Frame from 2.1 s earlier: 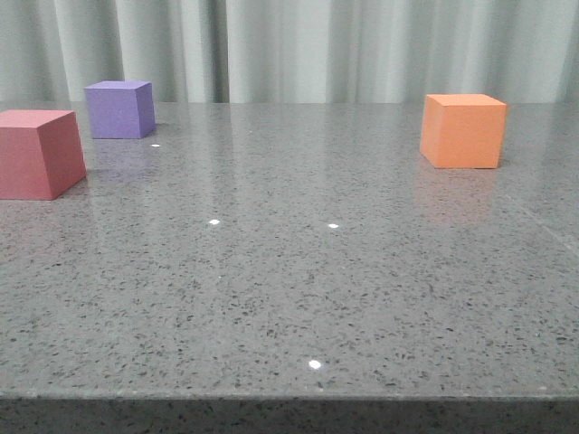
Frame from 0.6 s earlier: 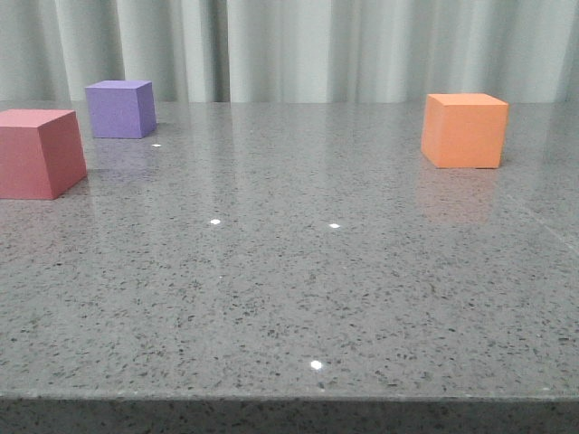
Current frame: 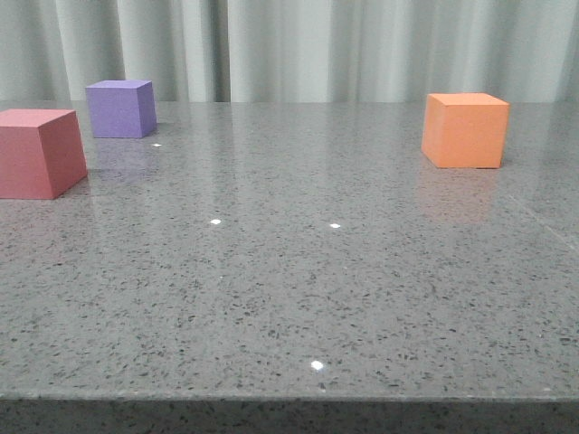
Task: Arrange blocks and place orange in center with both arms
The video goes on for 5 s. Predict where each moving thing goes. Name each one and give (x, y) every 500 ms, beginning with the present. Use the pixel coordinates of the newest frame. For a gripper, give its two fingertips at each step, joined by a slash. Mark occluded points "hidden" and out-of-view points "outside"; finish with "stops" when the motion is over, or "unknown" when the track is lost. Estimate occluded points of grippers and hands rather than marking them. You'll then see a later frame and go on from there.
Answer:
orange block: (464, 129) (464, 129) (464, 129) (464, 125) (441, 99) (322, 67) (237, 121) (238, 128) stops
right gripper: outside outside (466, 60)/(557, 64) (424, 110)/(504, 113) (404, 96)/(476, 94) (285, 65)/(353, 71) (204, 121)/(269, 129) (198, 123)/(276, 133) outside outside outside

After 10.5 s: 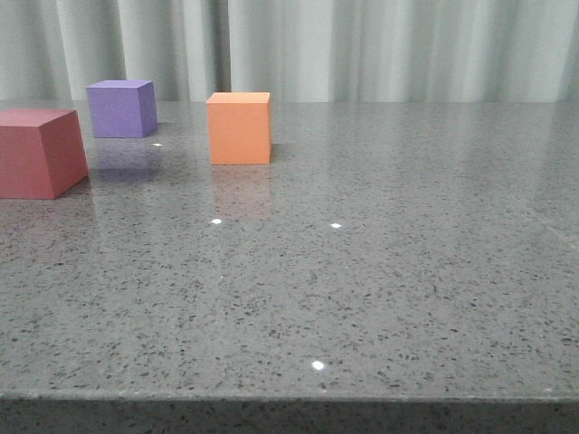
orange block: (238, 128) (238, 128) (238, 128) (236, 128) (192, 85) (118, 38) (89, 83) (82, 114) (87, 127) stops
left gripper: outside (188, 50)/(278, 46) (193, 81)/(280, 81) (200, 120)/(276, 125) (159, 85)/(226, 95) (82, 36)/(154, 48) (54, 82)/(125, 93) (48, 113)/(117, 124) (45, 100)/(122, 108) outside outside

